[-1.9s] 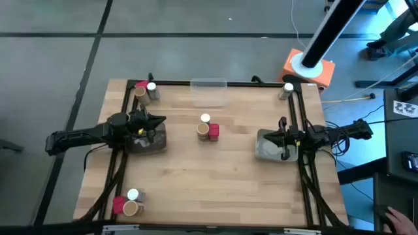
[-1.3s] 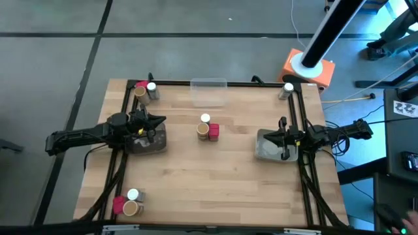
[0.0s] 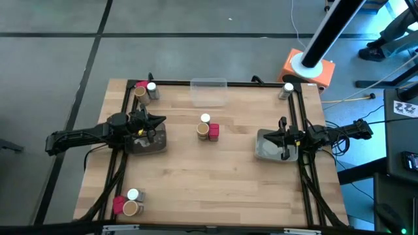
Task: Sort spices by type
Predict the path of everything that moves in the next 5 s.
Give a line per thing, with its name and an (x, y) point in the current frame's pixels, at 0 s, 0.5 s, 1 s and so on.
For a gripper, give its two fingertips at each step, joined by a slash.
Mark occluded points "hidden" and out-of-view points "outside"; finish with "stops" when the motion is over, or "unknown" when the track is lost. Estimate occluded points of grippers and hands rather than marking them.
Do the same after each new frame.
robot's left gripper: (166, 118)/(166, 118) (163, 113)/(163, 113) (160, 109)/(160, 109) (165, 112)/(165, 112) stops
robot's right gripper: (263, 137)/(263, 136) (266, 128)/(267, 127) (266, 121)/(266, 120) (248, 117)/(249, 116) (227, 124)/(229, 115) (223, 127)/(227, 112) (215, 137)/(216, 123) (210, 137)/(212, 124) stops

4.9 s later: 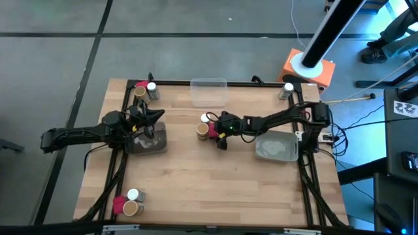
red-lidded spice tin: (213, 131) (217, 118) (222, 106) (221, 95) (219, 86) (217, 88) (217, 90) stops
robot's left gripper: (164, 111)/(164, 111) (164, 111)/(164, 111) (164, 111)/(164, 111) (165, 111)/(165, 111) (164, 111)/(164, 111) (164, 111)/(164, 111) (164, 111)/(164, 111) (164, 111)/(164, 111) (164, 111)/(164, 111) (163, 108)/(164, 111) (173, 104)/(177, 116)
robot's right gripper: (209, 137)/(211, 126) (216, 123)/(219, 112) (217, 111)/(220, 99) (216, 100)/(219, 88) (213, 90)/(216, 79) (212, 93)/(214, 83) (215, 94)/(217, 83) (214, 93)/(217, 83) (214, 94)/(217, 81) (215, 97)/(216, 84) (220, 121)/(219, 107)

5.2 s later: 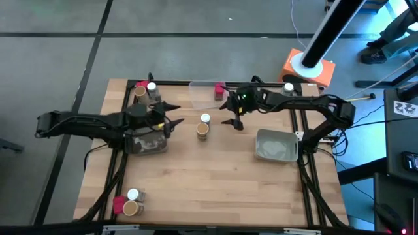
white-capped spice jar: (205, 121) (205, 121) (205, 121) (205, 121) (205, 121) (205, 121) (205, 121) (216, 116) (245, 123) (259, 132) (265, 137)
robot's left gripper: (181, 107)/(185, 118) (187, 111)/(191, 122) (190, 114)/(193, 125) (191, 117)/(194, 128) (191, 120)/(194, 131) (187, 119)/(189, 129) stops
robot's right gripper: (221, 122)/(220, 109) (215, 124)/(215, 111) (211, 123)/(213, 110) (206, 126)/(207, 113) (203, 124)/(205, 111) (201, 124)/(203, 112) (202, 122)/(203, 114) (212, 116)/(214, 108) (241, 123)/(242, 114) (257, 132)/(260, 124) (261, 138)/(265, 131)

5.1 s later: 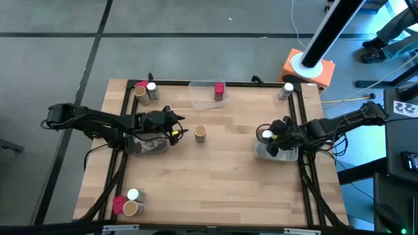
white-capped spice jar: (266, 138) (276, 137) (276, 138) (277, 135) (278, 139) (280, 142) hidden hidden hidden (280, 142) (280, 142)
robot's left gripper: (185, 119)/(188, 130) (185, 119)/(188, 130) (185, 119)/(188, 130) (186, 119)/(189, 129) (186, 119)/(189, 129) (186, 118)/(189, 129) (185, 113)/(188, 124) (173, 102)/(178, 112) (154, 81)/(162, 90) (147, 80)/(156, 87) (148, 82)/(157, 88)
robot's right gripper: (263, 138)/(267, 131) (271, 135)/(278, 129) (271, 135)/(277, 131) (272, 133)/(279, 128) (270, 136)/(278, 129) (261, 134)/(269, 125) (243, 132)/(249, 121) (231, 120)/(235, 110) (230, 116)/(235, 105) stops

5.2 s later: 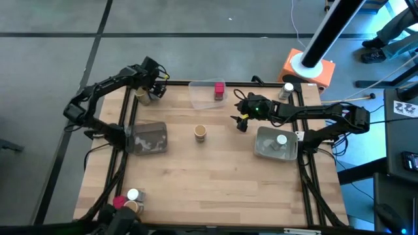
white-capped spice jar: (153, 91) (153, 91) (160, 90) (171, 93) (197, 113) (215, 134) (223, 149) stops
robot's left gripper: (149, 84)/(157, 89) (151, 86)/(157, 90) (154, 85)/(160, 89) (171, 88)/(176, 95) (196, 106)/(198, 114) (217, 128)/(218, 137) (224, 142)/(224, 151) (223, 142)/(224, 153) (213, 133)/(214, 146) (191, 135)/(194, 147) (188, 136)/(191, 148)
robot's right gripper: (231, 116)/(235, 106) (231, 116)/(235, 106) (231, 116)/(235, 106) (227, 124)/(230, 113) (229, 134)/(230, 121) (243, 142)/(245, 130) (244, 146)/(247, 134) (243, 146)/(246, 134) (242, 146)/(244, 134) (228, 150)/(229, 136) (221, 154)/(222, 139)

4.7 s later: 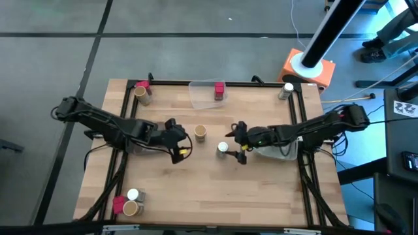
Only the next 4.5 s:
white-capped spice jar: (222, 149) (222, 149) (223, 150) (237, 141) (252, 136) (265, 131) (264, 134) (263, 136) (263, 136) hidden
robot's right gripper: (224, 152)/(225, 137) (220, 156)/(219, 141) (218, 153)/(218, 145) (229, 146)/(230, 137) (257, 131)/(260, 124) (260, 132)/(265, 126) (258, 134)/(263, 128) (258, 136)/(266, 126) (248, 135)/(253, 123) (241, 130)/(248, 118)

